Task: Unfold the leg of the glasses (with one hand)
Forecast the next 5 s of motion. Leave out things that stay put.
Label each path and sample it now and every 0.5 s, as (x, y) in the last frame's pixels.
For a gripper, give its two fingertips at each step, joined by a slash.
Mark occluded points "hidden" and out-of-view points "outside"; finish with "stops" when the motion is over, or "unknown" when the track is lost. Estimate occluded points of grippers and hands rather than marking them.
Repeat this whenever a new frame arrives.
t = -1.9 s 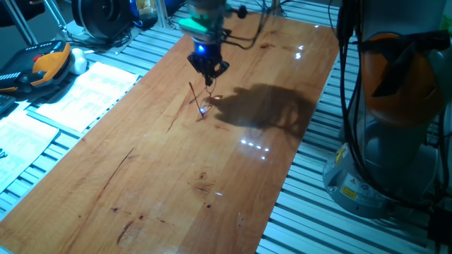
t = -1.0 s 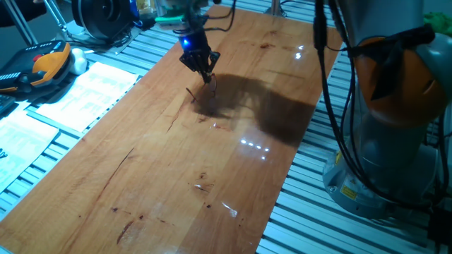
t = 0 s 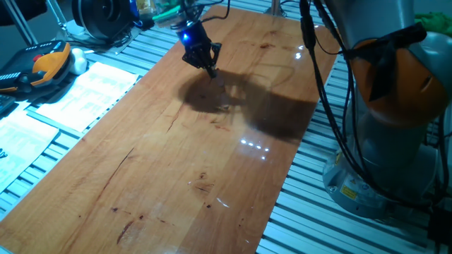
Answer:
gripper: (211, 76)/(212, 76) (212, 73)/(213, 73) (212, 75)/(212, 75) (211, 78)/(211, 78) (208, 81)/(209, 81) (204, 83)/(207, 82) (200, 85)/(207, 83) (199, 86)/(206, 85) (200, 79)/(208, 77) (205, 72)/(207, 72) (208, 69)/(208, 69)

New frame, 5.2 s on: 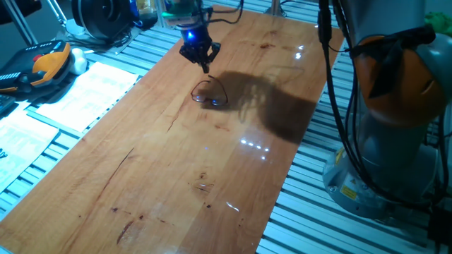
gripper: (206, 69)/(206, 69) (203, 75)/(203, 75) (200, 79)/(200, 79) (196, 82)/(196, 82) (194, 85)/(194, 85) (196, 77)/(196, 77) (196, 76)/(196, 76) (193, 84)/(193, 84) (192, 88)/(192, 88) (194, 89)/(194, 89) (195, 93)/(195, 93)

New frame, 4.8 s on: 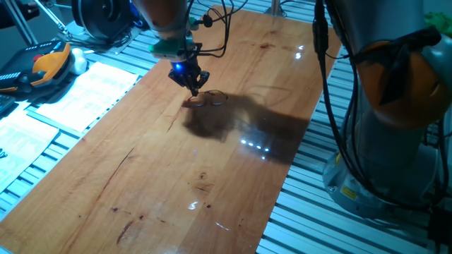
thin-framed glasses: (208, 98) (209, 105) (210, 110) (210, 111) (208, 111) (206, 114) stops
gripper: (194, 93)/(194, 93) (196, 97)/(196, 97) (196, 102)/(196, 102) (197, 109)/(197, 109) (195, 110)/(195, 110) (192, 112)/(192, 112) (200, 117)/(200, 117) (207, 117)/(207, 117) (212, 120)/(212, 120) (217, 118)/(217, 118) (212, 119)/(212, 119)

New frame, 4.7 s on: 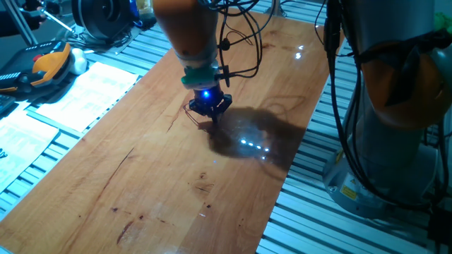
gripper: (215, 119)/(215, 119) (208, 118)/(208, 118) (204, 120)/(204, 120) (198, 120)/(198, 120) (195, 119)/(195, 119) (195, 118)/(195, 118) (195, 118)/(195, 118) (195, 118)/(195, 118) (195, 119)/(195, 119) (188, 123)/(188, 123) (182, 122)/(182, 122)

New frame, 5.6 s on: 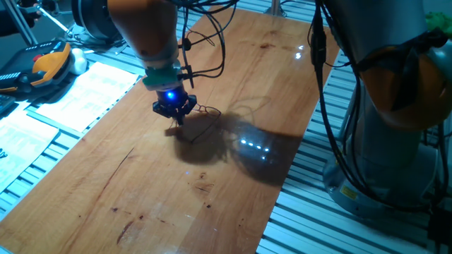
gripper: (179, 121)/(179, 121) (186, 117)/(186, 117) (188, 106)/(188, 106) (187, 90)/(187, 90) (186, 82)/(186, 82) (188, 80)/(188, 80) (189, 77)/(189, 77) (190, 75)/(190, 75) (191, 73)/(191, 73) stops

